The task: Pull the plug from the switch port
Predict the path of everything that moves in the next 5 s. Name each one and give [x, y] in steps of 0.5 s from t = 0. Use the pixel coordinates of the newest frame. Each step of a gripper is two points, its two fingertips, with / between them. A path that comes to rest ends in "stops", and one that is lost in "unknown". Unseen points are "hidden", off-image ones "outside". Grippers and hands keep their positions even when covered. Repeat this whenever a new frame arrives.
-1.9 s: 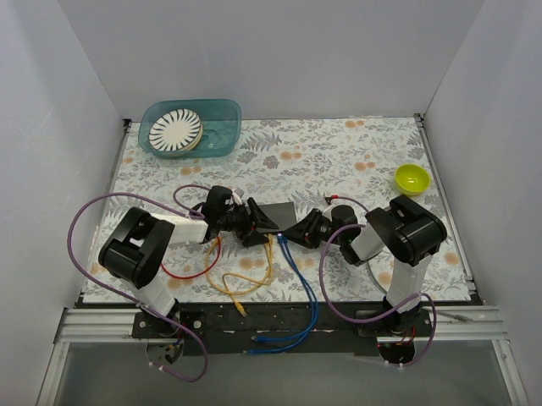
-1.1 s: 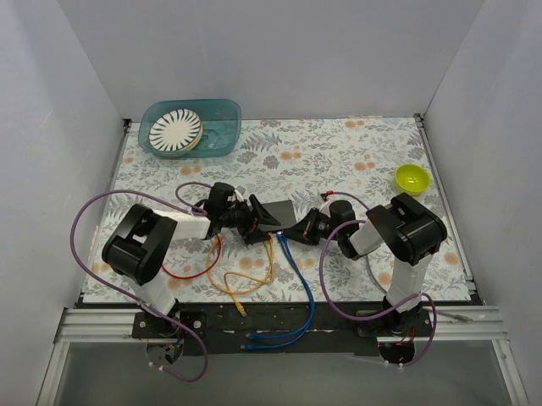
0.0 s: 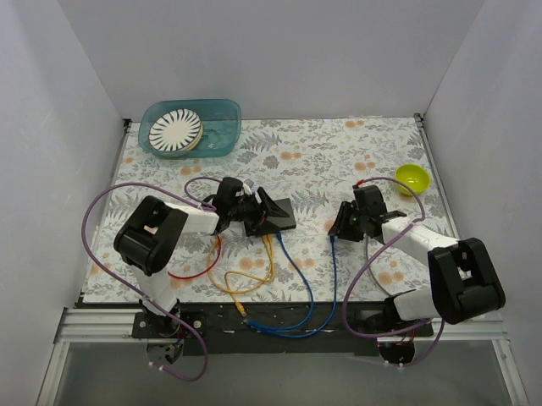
robot's left gripper: [279, 228]/[288, 215] [265, 220]/[275, 206] [262, 222]/[271, 208] [262, 225]/[272, 211] [262, 226]/[272, 213] [262, 227]/[272, 214] [261, 231]/[271, 217] [261, 231]/[271, 218] [260, 234]/[270, 221] [260, 233]/[270, 220] [269, 232]/[278, 219]
robot's right gripper: [328, 233]/[337, 236] [285, 231]/[294, 233] [277, 232]/[283, 234] [277, 231]/[280, 233] [278, 227]/[280, 230] [278, 229]/[278, 229] [277, 233]/[280, 235] [273, 230]/[276, 233] [273, 229]/[273, 229] [278, 234]/[278, 234] [281, 241]/[281, 241]

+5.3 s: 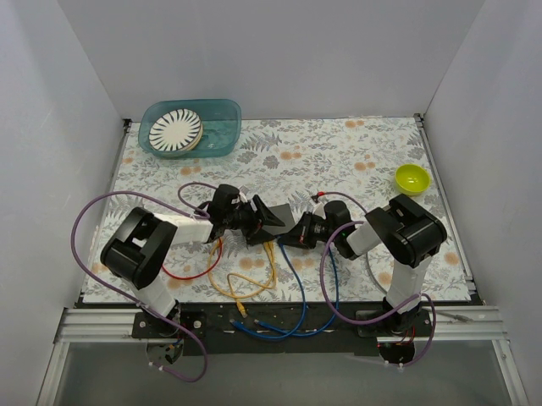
black network switch: [270, 223] [272, 229] [272, 229] [272, 229] [271, 228] [270, 227] [271, 228] [274, 231] [269, 235] stops
blue ethernet cable: [283, 303] [284, 308] [285, 308] [285, 308] [283, 308] [282, 307] [284, 306] [286, 310] [285, 312] [285, 313] [285, 317]
yellow ethernet cable: [242, 272] [245, 276] [245, 277] [245, 277] [244, 276] [244, 276] [245, 276] [248, 279] stops
yellow ethernet cable: [251, 280] [253, 284] [253, 284] [253, 284] [253, 284] [253, 283] [255, 284] [258, 288] stops
robot's left gripper: [273, 236]/[283, 224] [267, 226]/[277, 213] [265, 226]/[275, 213] [266, 226]/[276, 214] [267, 227]/[276, 214] [269, 232]/[278, 219] [277, 244]/[288, 232] [281, 237]/[291, 224] [275, 238]/[288, 226] [270, 255]/[284, 243] [277, 254]/[292, 241]
robot's right gripper: [280, 241]/[280, 241] [283, 246]/[284, 247] [281, 244]/[283, 247] [280, 243]/[282, 247] [280, 243]/[282, 246] [280, 243]/[280, 244] [281, 243]/[282, 243] [285, 250]/[286, 250] [281, 252]/[281, 252] stops

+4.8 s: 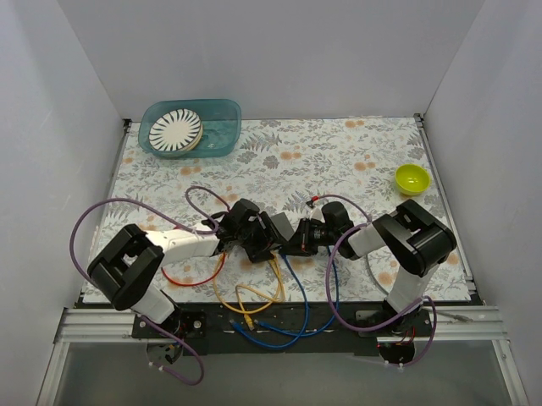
black network switch: [267, 235] [268, 231] [267, 231] [267, 231] [265, 231] [264, 230] [261, 228] [257, 225] [253, 222] stops
blue ethernet cable: [285, 313] [285, 324] [304, 302] stops
yellow ethernet cable: [248, 283] [245, 282] [241, 280] [241, 280] [241, 280] [243, 279] [243, 278] [243, 277] [241, 274] [240, 274] [241, 280]
yellow ethernet cable: [258, 292] [252, 291] [251, 289] [251, 289] [251, 289] [252, 288] [253, 287] [252, 285] stops
robot's left gripper: [273, 255]/[287, 243] [277, 253]/[291, 240] [269, 230]/[284, 216] [244, 229]/[258, 212] [239, 239]/[254, 221] [247, 238]/[261, 222] [247, 238]/[261, 224] [250, 239]/[263, 225] [250, 241]/[264, 228] [249, 244]/[263, 230] [253, 242]/[266, 228]
robot's right gripper: [281, 252]/[281, 252] [286, 267]/[287, 267] [330, 238]/[330, 238] [305, 222]/[315, 224] [272, 244]/[278, 244] [269, 251]/[273, 253] [263, 242]/[268, 246] [262, 240]/[264, 241] [259, 236]/[260, 236] [260, 237]/[260, 237] [263, 248]/[263, 248]

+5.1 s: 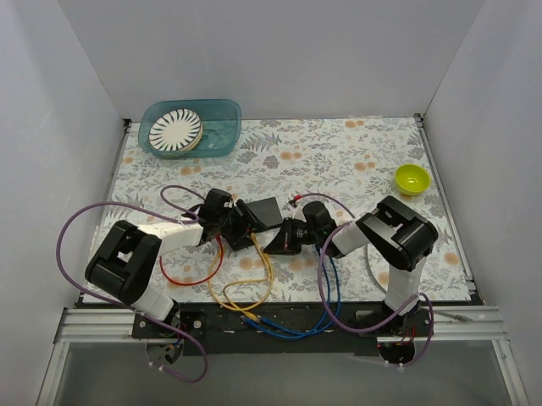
black network switch: [255, 217] [256, 216] [256, 216] [256, 216] [255, 215] [255, 213] [256, 211] [256, 211] [258, 211] [263, 208] [265, 206]
yellow ethernet cable: [241, 281] [278, 267] [268, 270] stops
yellow ethernet cable: [249, 282] [254, 267] [252, 269] [252, 269] [252, 269] [252, 269] [252, 269] [252, 269] [252, 269] [261, 281] [278, 274]
red ethernet cable: [193, 265] [204, 261] stops
robot's left gripper: [253, 242]/[266, 227] [246, 234]/[260, 220] [235, 216]/[249, 200] [229, 225]/[242, 209] [236, 234]/[246, 223] [237, 234]/[247, 222] [239, 238]/[249, 226] [239, 235]/[249, 224] [245, 234]/[253, 222] [247, 226]/[255, 214] [241, 220]/[250, 206]
robot's right gripper: [266, 251]/[266, 251] [321, 224]/[323, 225] [272, 228]/[282, 228] [257, 237]/[265, 238] [252, 231]/[259, 234] [255, 231]/[259, 232] [255, 227]/[257, 229] [256, 228]/[256, 228] [257, 230]/[257, 230] [262, 246]/[262, 246] [304, 230]/[304, 230]

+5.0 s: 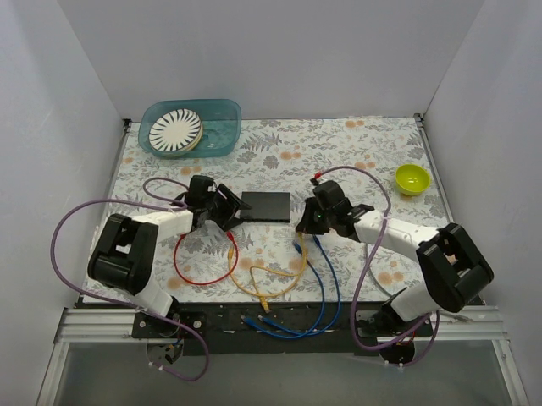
black network switch: [265, 206] [265, 206] [265, 206] [265, 206] [265, 206] [265, 206] [265, 206] [265, 206] [265, 208] [266, 222] [270, 245]
blue ethernet cable: [311, 304] [311, 304] [311, 304] [317, 301] [349, 297] [360, 296] stops
blue ethernet cable: [298, 305] [298, 305] [298, 305] [305, 302] [339, 299] [351, 299] stops
yellow ethernet cable: [268, 270] [274, 269] [274, 269] [331, 267] [400, 274] [418, 277] stops
yellow ethernet cable: [276, 274] [304, 277] [304, 277] [337, 271] [387, 271] [401, 272] stops
red ethernet cable: [206, 263] [215, 260] [215, 260] [273, 266] [341, 264] [358, 262] stops
grey ethernet cable: [400, 292] [400, 292] [400, 292] [400, 292] [427, 294] [438, 294] stops
robot's left gripper: [242, 220]/[251, 207] [230, 206]/[241, 189] [229, 259]/[234, 254] [292, 267]/[297, 265] [380, 259]/[385, 258] [351, 228]/[365, 221] [265, 196]/[275, 185] [218, 201]/[220, 195] [236, 206]/[238, 202] [240, 221]/[243, 218] [238, 247]/[242, 243]
robot's right gripper: [299, 229]/[299, 229] [321, 225]/[338, 226] [326, 210]/[339, 209] [332, 215]/[344, 215] [347, 204]/[360, 204] [355, 202]/[369, 202] [326, 219]/[329, 219] [311, 214]/[311, 214] [290, 201]/[290, 201] [294, 218]/[294, 218] [296, 237]/[296, 237]

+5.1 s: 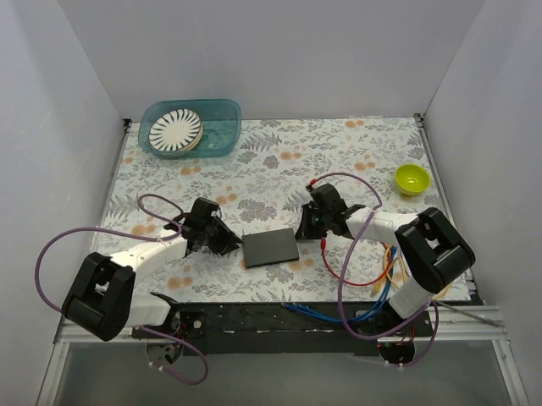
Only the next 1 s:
robot's left gripper: [238, 246]/[242, 241] [214, 212]/[234, 188] [216, 219]/[238, 198]
robot's right gripper: [296, 238]/[296, 238] [302, 200]/[312, 200] [311, 204]/[338, 200]

